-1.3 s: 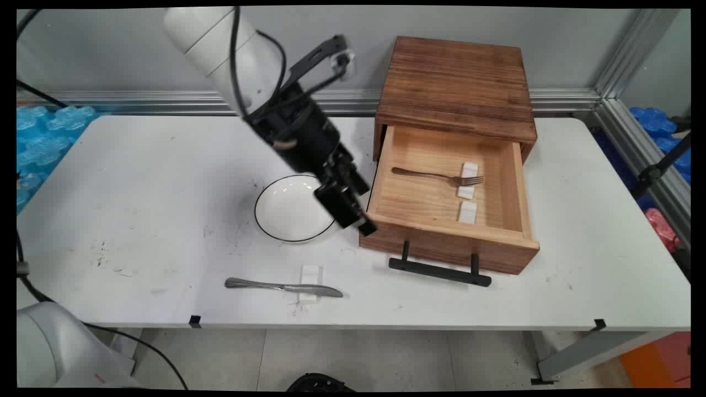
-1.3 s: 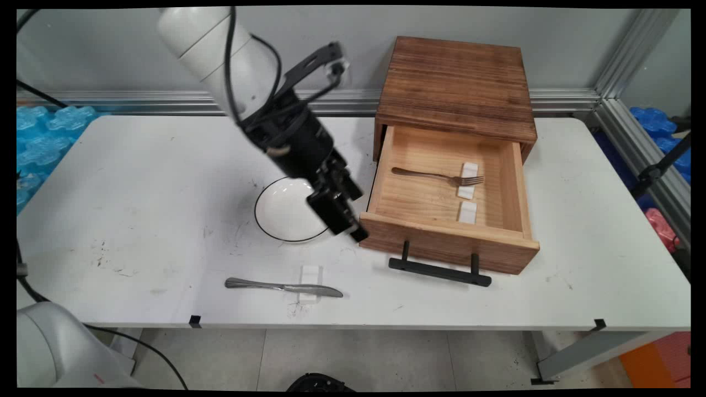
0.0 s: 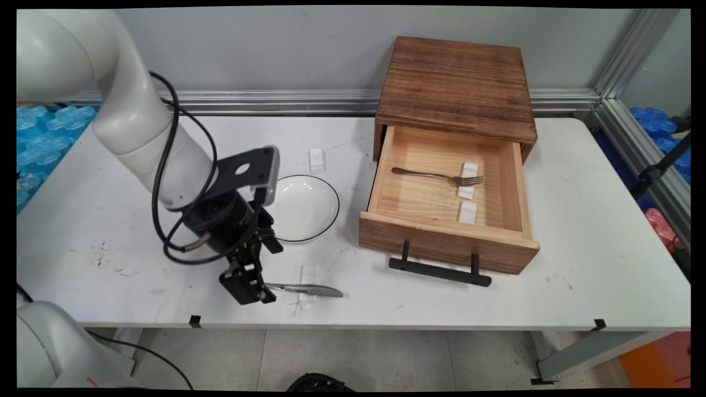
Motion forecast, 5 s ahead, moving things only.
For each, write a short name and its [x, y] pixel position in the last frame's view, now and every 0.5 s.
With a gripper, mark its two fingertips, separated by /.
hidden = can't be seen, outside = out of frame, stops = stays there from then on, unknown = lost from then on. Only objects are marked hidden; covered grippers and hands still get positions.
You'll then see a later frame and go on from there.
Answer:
silver table knife: [285, 288] [285, 288] [285, 288] [285, 288] [285, 288] [285, 288] [285, 288] [285, 288] [285, 287] [291, 278] [317, 245]
robot gripper: [270, 300]/[278, 249] [266, 301]/[274, 252] [261, 302]/[271, 254] [261, 302]/[273, 255] [265, 303]/[277, 255] [269, 300]/[279, 261] [274, 295]/[281, 271] [278, 291]/[280, 282] [279, 290]/[281, 282] [284, 282]/[286, 273] [308, 249]/[310, 241]

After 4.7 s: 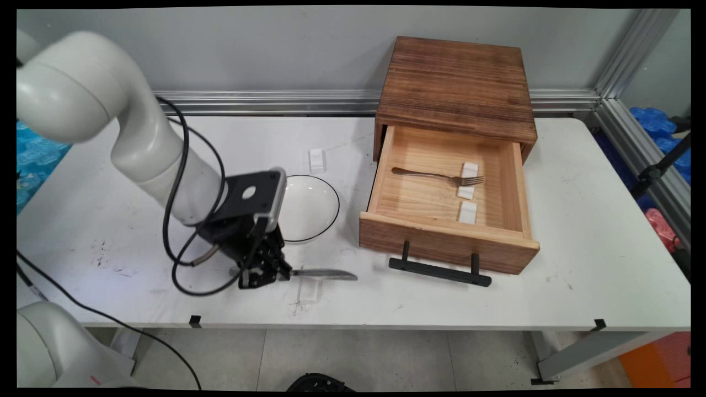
silver table knife: [295, 273] [328, 231] [365, 196] [400, 181] [434, 179] [457, 183] [460, 189] [457, 193] [452, 199] [449, 209] [447, 211]
robot gripper: [287, 277]/[289, 269] [319, 235]/[320, 227] [353, 203]/[355, 193] [388, 188]/[389, 179] [422, 186]/[424, 176] [445, 189]/[447, 179] [449, 195]/[450, 186] [446, 199]/[448, 190] [442, 204]/[443, 195] [438, 213]/[439, 204] [437, 215]/[438, 207]

